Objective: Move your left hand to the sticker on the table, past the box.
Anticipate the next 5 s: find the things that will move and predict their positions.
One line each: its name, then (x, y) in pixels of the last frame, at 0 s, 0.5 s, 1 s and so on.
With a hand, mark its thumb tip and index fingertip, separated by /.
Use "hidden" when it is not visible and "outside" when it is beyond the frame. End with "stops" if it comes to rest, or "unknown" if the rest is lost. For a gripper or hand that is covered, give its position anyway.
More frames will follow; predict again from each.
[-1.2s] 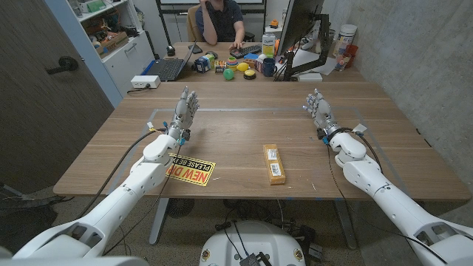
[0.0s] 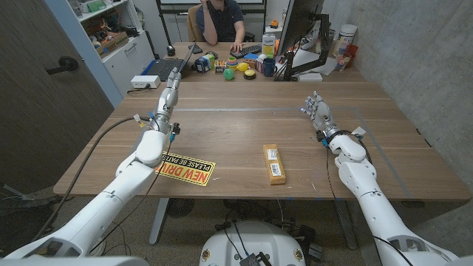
left robot hand: (175, 68)/(179, 72) (187, 71)/(184, 62) (197, 75)/(190, 54) (200, 90)/(195, 68) (202, 106)/(199, 81) (202, 119)/(197, 95) (199, 133)/(189, 107) (198, 144)/(185, 119) (196, 150)/(186, 126) (194, 155)/(187, 132) (194, 156)/(188, 134)

